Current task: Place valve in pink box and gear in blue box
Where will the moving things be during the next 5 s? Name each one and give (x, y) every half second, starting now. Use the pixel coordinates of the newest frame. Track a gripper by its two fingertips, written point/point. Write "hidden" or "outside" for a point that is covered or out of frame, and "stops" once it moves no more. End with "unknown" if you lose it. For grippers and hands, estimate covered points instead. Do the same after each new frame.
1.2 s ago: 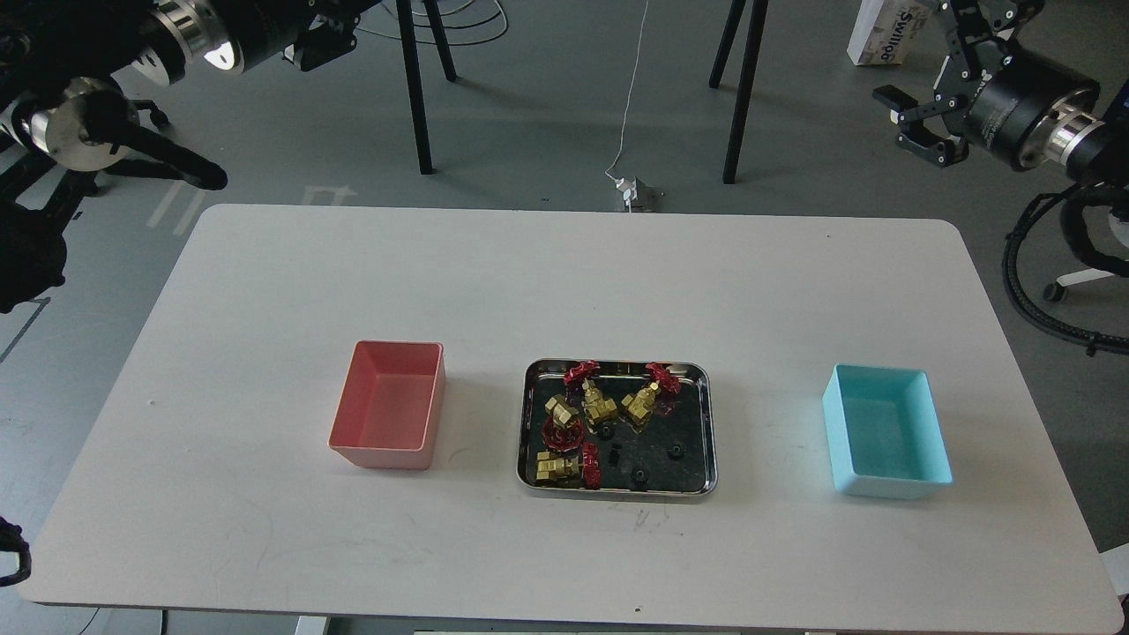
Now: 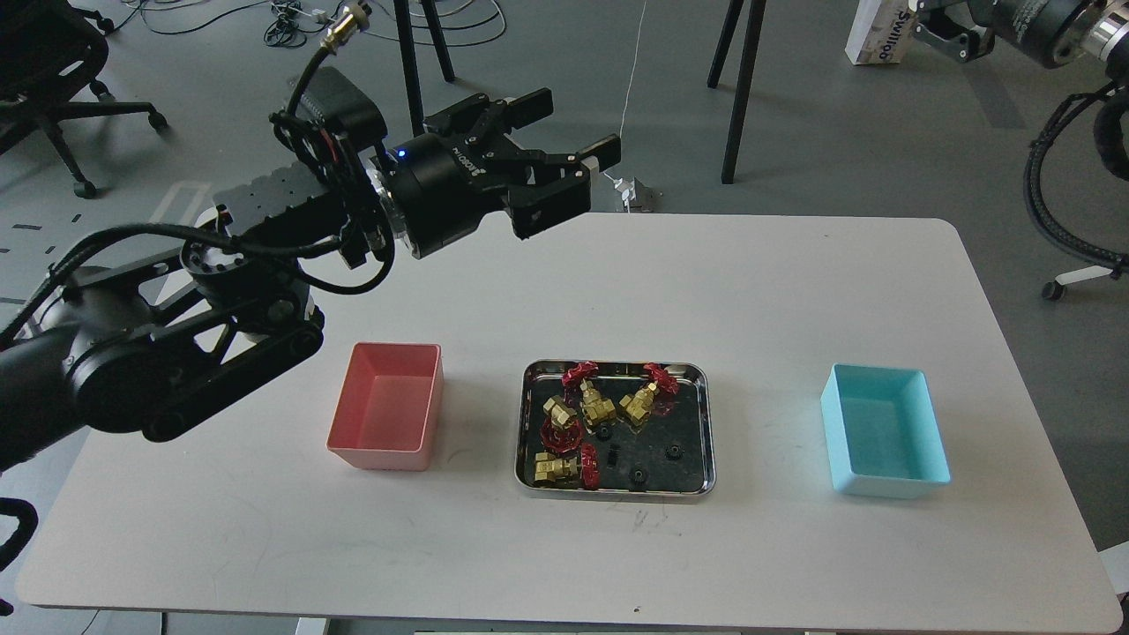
brass valve with red handwheel: (563, 423) (563, 423) (563, 423) (563, 423) (563, 420) (554, 409) (471, 322) (398, 353) (393, 405) stops
robot's left gripper: (606, 161)/(545, 128) (581, 351)/(529, 303) (592, 435)/(543, 391) (604, 455)/(558, 416) (587, 431)/(563, 412) (564, 417)/(556, 411) (476, 323)/(466, 317) (404, 356)/(391, 351) (404, 388)/(351, 367) (345, 100)/(298, 134) outside
robot's right gripper: outside outside outside outside outside outside outside outside outside outside/(773, 52) (618, 393)/(672, 365)

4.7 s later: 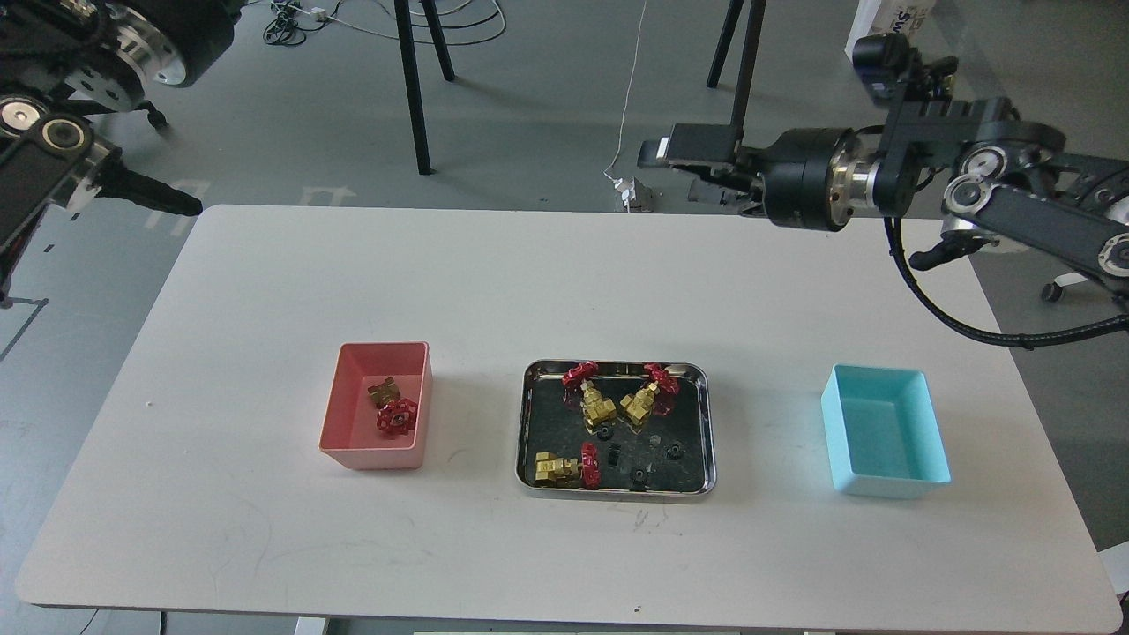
small black gear: (676, 452) (676, 452) hidden hidden hidden hidden hidden (647, 433) (805, 391) (875, 384) (859, 419)
robot's right gripper: (618, 208)/(670, 228) (648, 433)/(696, 392) (632, 465)/(662, 428) (645, 465)/(673, 431) (661, 465)/(687, 434) (668, 457)/(683, 440) (674, 454)/(682, 446) (652, 423)/(655, 420) (813, 344)/(817, 344) (870, 383)/(924, 382) (801, 266)/(850, 288)

